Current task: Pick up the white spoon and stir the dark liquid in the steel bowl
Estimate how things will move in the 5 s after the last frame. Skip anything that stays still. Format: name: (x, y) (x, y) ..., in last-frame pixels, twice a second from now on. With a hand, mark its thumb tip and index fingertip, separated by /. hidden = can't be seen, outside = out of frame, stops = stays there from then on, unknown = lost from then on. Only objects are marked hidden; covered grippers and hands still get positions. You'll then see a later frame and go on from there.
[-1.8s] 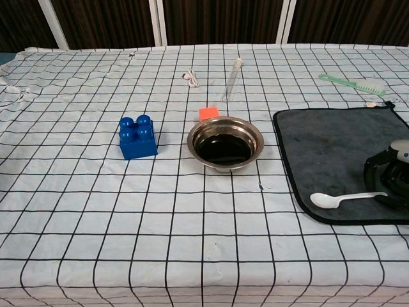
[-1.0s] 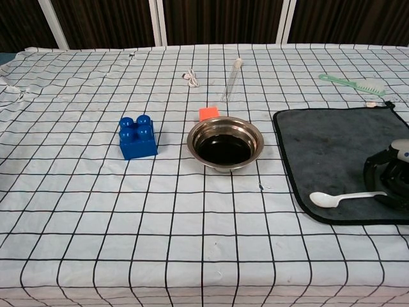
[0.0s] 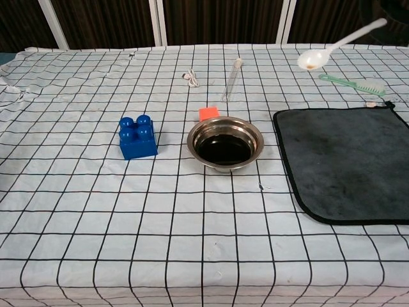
white plastic spoon: (334, 48) (281, 69) (266, 102) (249, 125) (230, 138) (225, 134) (219, 136) (227, 131) (237, 128) (249, 132) (238, 142)
silver five-fingered robot hand: (374, 35)/(367, 20) (310, 44)/(298, 33) (291, 77)/(281, 68) (273, 100)/(264, 92) (254, 116)/(245, 108) (249, 112)/(240, 104) (242, 114)/(233, 107) (250, 109)/(241, 102) (260, 105)/(252, 98) (273, 110)/(264, 102) (262, 120)/(254, 112)

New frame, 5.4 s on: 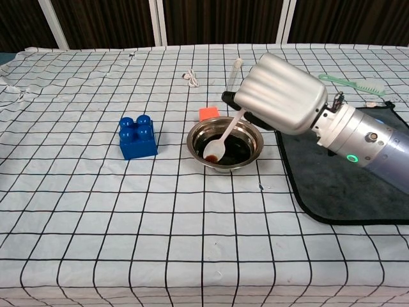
white plastic spoon: (223, 138) (233, 129) (245, 131) (249, 137) (238, 140) (224, 138) (226, 133) (237, 129) (248, 134) (242, 141) (228, 141)
silver five-fingered robot hand: (246, 115)/(238, 108) (255, 109)/(247, 102) (267, 111)/(260, 104) (272, 116)/(264, 108) (261, 118)/(253, 110) (248, 116)/(240, 108) (249, 112)/(241, 104) (259, 111)/(251, 103) (270, 115)/(263, 108) (266, 123)/(258, 115) (252, 124)/(244, 116)

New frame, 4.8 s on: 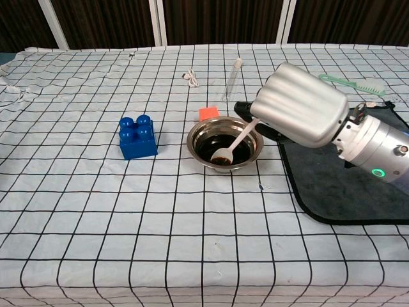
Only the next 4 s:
white plastic spoon: (233, 145) (222, 137) (236, 130) (241, 140) (232, 144) (228, 136) (228, 139) stops
silver five-fingered robot hand: (258, 127)/(249, 119) (245, 118)/(236, 111) (259, 113)/(251, 104) (265, 121)/(257, 113) (256, 125)/(247, 117) (251, 118)/(241, 109) (254, 117)/(234, 99) (264, 107)/(231, 71) outside

